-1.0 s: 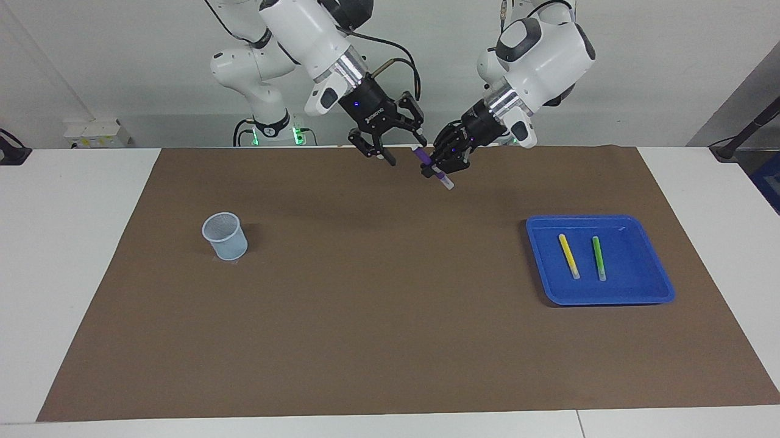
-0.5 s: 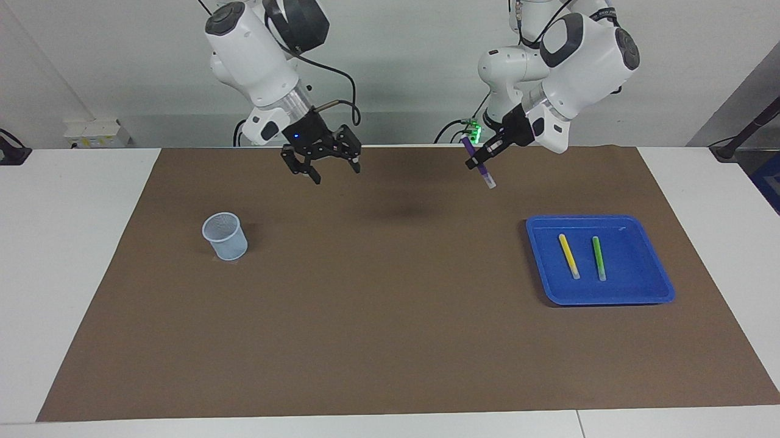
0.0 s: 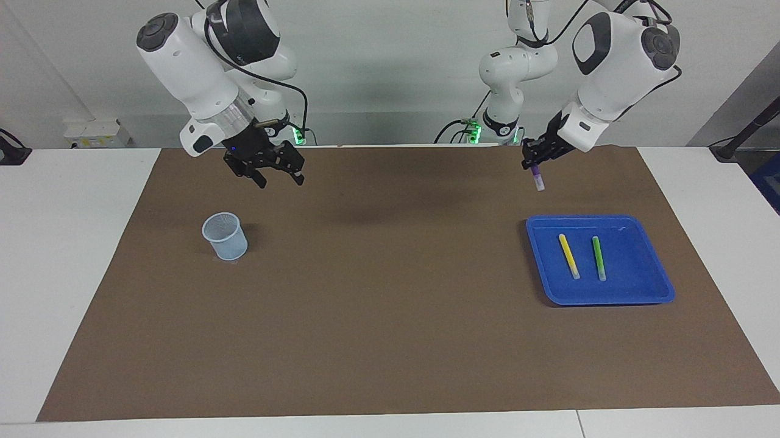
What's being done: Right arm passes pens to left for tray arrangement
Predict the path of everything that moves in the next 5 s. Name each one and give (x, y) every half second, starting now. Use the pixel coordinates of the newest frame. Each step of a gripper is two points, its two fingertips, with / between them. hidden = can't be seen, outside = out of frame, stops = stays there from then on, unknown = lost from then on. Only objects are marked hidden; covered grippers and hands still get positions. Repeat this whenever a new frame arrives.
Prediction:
purple pen: (535, 168) (595, 170) (623, 186) (629, 210) (627, 233) (625, 249) (624, 256) stops
robot's left gripper: (524, 167)/(530, 166) (595, 167)/(602, 167) (618, 180)/(625, 180) (624, 210)/(631, 210) (620, 234)/(627, 234) (618, 250)/(624, 250) (622, 256)/(628, 256) (615, 256)/(637, 257) (618, 253)/(652, 254) (627, 240)/(664, 240) (610, 218)/(648, 214)
robot's right gripper: (266, 185)/(301, 183) (218, 188)/(258, 188) (184, 184)/(227, 183) (173, 189)/(217, 188) (170, 192)/(214, 191) (169, 192)/(213, 191) (167, 193)/(211, 192) (160, 193)/(204, 193) (163, 185)/(206, 185) (160, 178)/(204, 178) (160, 178)/(204, 178)

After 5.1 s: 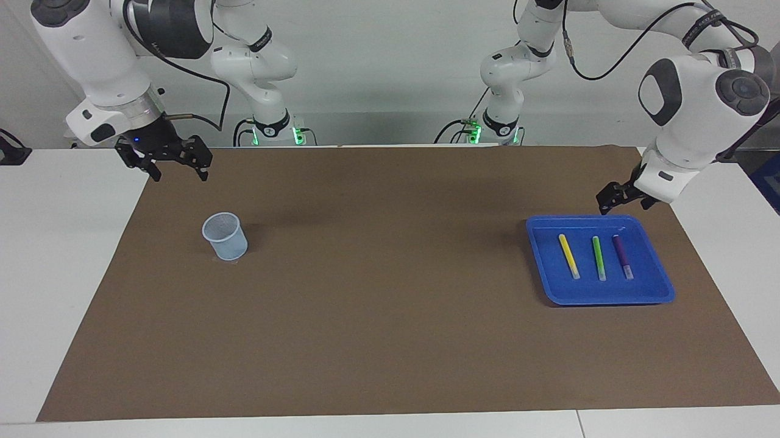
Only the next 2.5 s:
robot's left gripper: (606, 212)/(644, 207) (605, 174)/(645, 168) (611, 146)/(651, 141) (597, 156)/(632, 154) (581, 153)/(619, 153) (595, 149)/(636, 147)

